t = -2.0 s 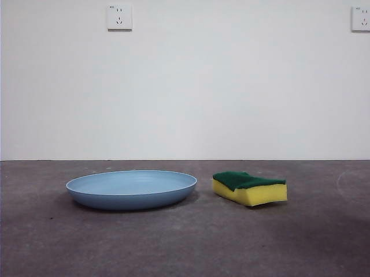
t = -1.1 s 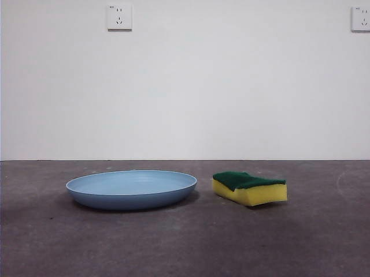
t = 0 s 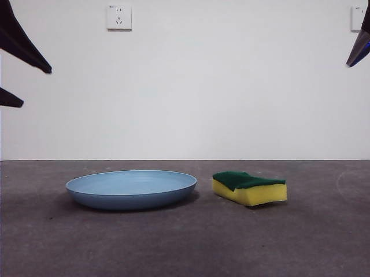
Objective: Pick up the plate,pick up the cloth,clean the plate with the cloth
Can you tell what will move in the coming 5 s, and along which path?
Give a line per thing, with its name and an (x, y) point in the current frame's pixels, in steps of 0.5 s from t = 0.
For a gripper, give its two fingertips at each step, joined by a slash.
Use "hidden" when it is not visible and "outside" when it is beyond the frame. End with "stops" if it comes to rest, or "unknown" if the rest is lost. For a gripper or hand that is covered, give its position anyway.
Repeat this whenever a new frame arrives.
blue plate: (131, 189) (131, 189) (131, 189) (131, 189) (131, 189) (131, 189) (138, 187) (126, 145) (96, 100) (87, 84) (94, 124)
yellow and green sponge: (249, 188) (249, 188) (249, 188) (249, 188) (249, 188) (249, 188) (249, 188) (249, 188) (249, 188) (246, 190) (238, 147)
left gripper: (50, 71)/(22, 104) (69, 105)/(38, 127) (87, 147)/(56, 162) (96, 178)/(64, 190) (98, 178)/(66, 190) (98, 185)/(69, 195) (89, 183)/(81, 183) (78, 131)/(70, 131) (44, 83)/(35, 82) (34, 67)/(25, 66) (47, 103)/(38, 102)
right gripper: (349, 65)/(369, 89) (349, 65)/(369, 89) (349, 65)/(369, 89) (349, 65)/(369, 89) (349, 65)/(369, 89) (349, 65)/(369, 89) (345, 64)/(369, 88) (300, 72)/(341, 95) (246, 132)/(282, 140) (237, 177)/(257, 178) (239, 143)/(249, 145)

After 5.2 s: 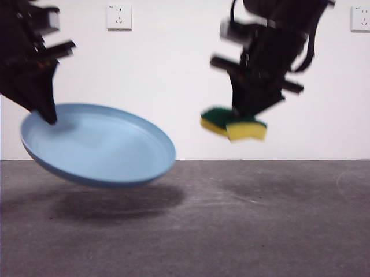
blue plate: (98, 145) (167, 134) (167, 141) (183, 134) (197, 123) (175, 133) (148, 157) (139, 190) stops
yellow and green sponge: (234, 123) (159, 101) (223, 157) (184, 118) (192, 124) (207, 119) (206, 95) (253, 39) (249, 94) (249, 178) (258, 189)
left gripper: (53, 122)/(45, 122) (115, 119)/(107, 119) (116, 120)/(108, 120) (126, 117)/(118, 117) (138, 110)/(131, 111) (122, 116)/(114, 116) (102, 137)/(94, 137) (96, 173)/(86, 175) (118, 85)/(86, 97) (91, 0)/(62, 16) (85, 3)/(58, 22)
right gripper: (237, 119)/(246, 122) (160, 99)/(169, 101) (221, 153)/(231, 153) (189, 114)/(197, 115) (193, 120)/(202, 121) (206, 116)/(215, 117) (207, 92)/(216, 94) (254, 35)/(263, 37) (251, 91)/(260, 92) (241, 168)/(263, 171) (238, 140)/(278, 147)

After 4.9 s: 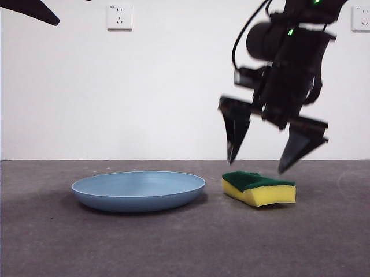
right gripper: (230, 163)/(280, 172) outside outside (335, 39)/(338, 41) (335, 39)/(338, 41) (335, 39)/(338, 41) (335, 39)/(338, 41) (335, 39)/(338, 41) outside outside outside

